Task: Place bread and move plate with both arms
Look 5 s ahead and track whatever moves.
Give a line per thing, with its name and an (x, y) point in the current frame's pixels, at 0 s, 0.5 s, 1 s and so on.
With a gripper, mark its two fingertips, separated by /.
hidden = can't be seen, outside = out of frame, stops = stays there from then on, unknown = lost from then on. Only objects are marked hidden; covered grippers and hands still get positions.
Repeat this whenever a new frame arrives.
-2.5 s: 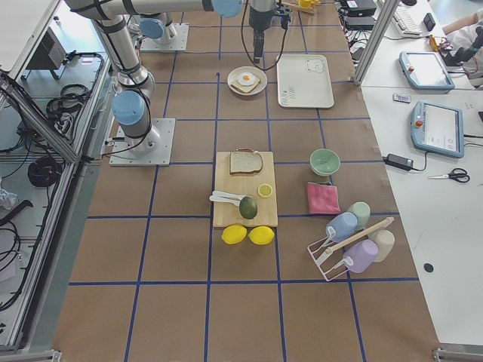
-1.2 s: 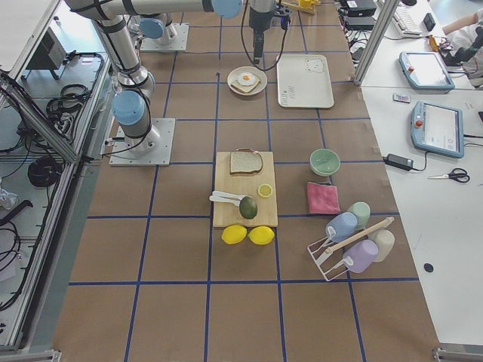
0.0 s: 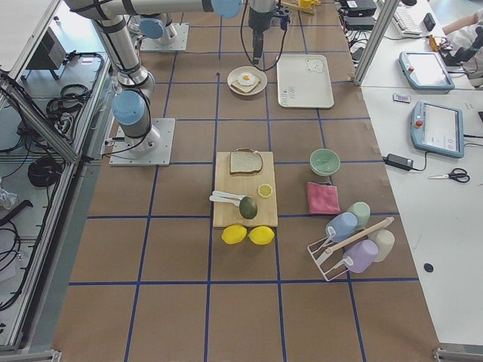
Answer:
robot's right gripper: (255, 48)/(255, 64) (255, 48)/(255, 64) (255, 49)/(255, 64) (255, 49)/(255, 64) (255, 48)/(255, 64) (255, 48)/(255, 64) (255, 49)/(255, 64) (258, 54)/(257, 70) (257, 85)/(254, 101) (258, 117)/(254, 131) (258, 138)/(254, 147)

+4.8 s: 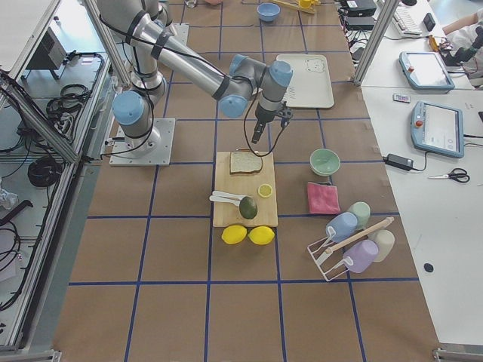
loose bread slice: (246, 162) (246, 162) (246, 162) (246, 162) (246, 162) (246, 161) (245, 155) (244, 147) (244, 134) (243, 110) (242, 87)
robot's right gripper: (257, 134)/(254, 144) (258, 142)/(255, 151) (257, 149)/(254, 156) (256, 154)/(252, 161) (256, 155)/(253, 162) (255, 157)/(253, 161) (252, 156)/(251, 158) (250, 148)/(249, 149) (251, 132)/(251, 133) (254, 103)/(253, 105) (248, 72)/(247, 73)

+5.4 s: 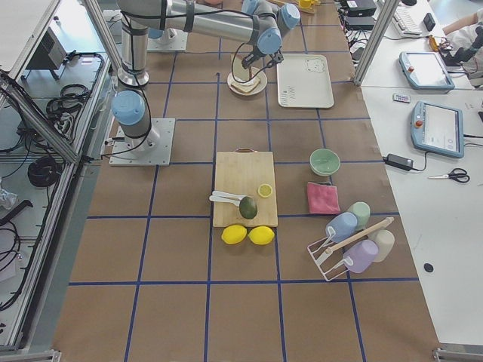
loose bread slice: (241, 69) (241, 71) (241, 74) (243, 76) (247, 77) (249, 78) (248, 78) stops
robot's left gripper: outside outside outside outside outside outside outside outside outside outside (257, 9)/(261, 19)
robot's right gripper: (244, 67)/(242, 68) (241, 70)/(240, 70) (240, 73)/(238, 74) (245, 73)/(243, 74) (254, 75)/(253, 76) (259, 78)/(258, 78) (256, 71)/(251, 74) (263, 69)/(254, 75) (275, 63)/(264, 74) (272, 54)/(266, 68) (265, 55)/(262, 69)

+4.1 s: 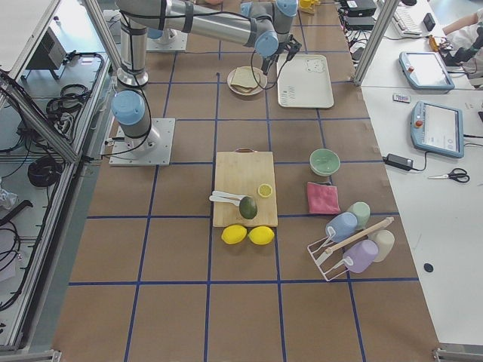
loose bread slice: (245, 78) (245, 78) (245, 78) (245, 78) (245, 78) (245, 78) (245, 77) (249, 74) (258, 71) (266, 67) (277, 66)
round cream plate: (247, 81) (247, 81) (247, 81) (247, 81) (247, 81) (247, 81) (247, 80) (250, 78) (259, 74) (267, 70) (278, 69)
bread slice with fried egg: (246, 81) (246, 81) (246, 81) (246, 81) (246, 81) (246, 81) (246, 80) (249, 78) (258, 74) (267, 71) (277, 69)
robot's left gripper: outside outside/(260, 1) (256, 18)/(259, 28) (249, 40)/(251, 50) (245, 52)/(248, 61) (244, 59)/(246, 68) (244, 64)/(245, 69) (246, 66)/(246, 66) (249, 62)/(249, 62) (257, 57)/(257, 58) (274, 51)/(274, 51)
robot's right gripper: (275, 62)/(265, 74) (270, 51)/(265, 66) (266, 54)/(264, 68) (268, 47)/(268, 62) (265, 45)/(264, 59) (265, 46)/(264, 60) (263, 45)/(263, 59) (261, 45)/(261, 60) (261, 48)/(262, 61) (258, 48)/(258, 62) (257, 47)/(257, 62)

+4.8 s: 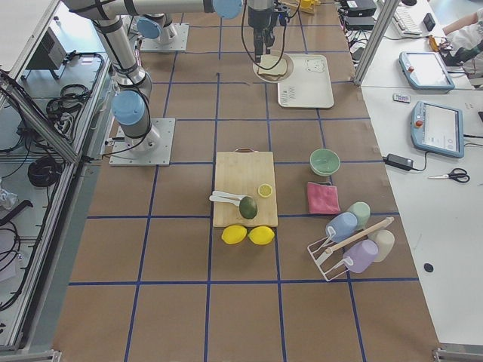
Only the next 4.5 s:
loose bread slice: (272, 65) (287, 68) (301, 70) stops
round cream plate: (273, 68) (288, 70) (302, 73) (302, 74) stops
bread slice with fried egg: (272, 69) (287, 71) (301, 73) (301, 75) stops
robot's left gripper: (268, 53)/(268, 53) (286, 52)/(286, 52) (295, 58)/(296, 59) (294, 60)/(296, 61) (290, 45)/(295, 51) (274, 15)/(278, 22) outside/(257, 0) outside outside outside

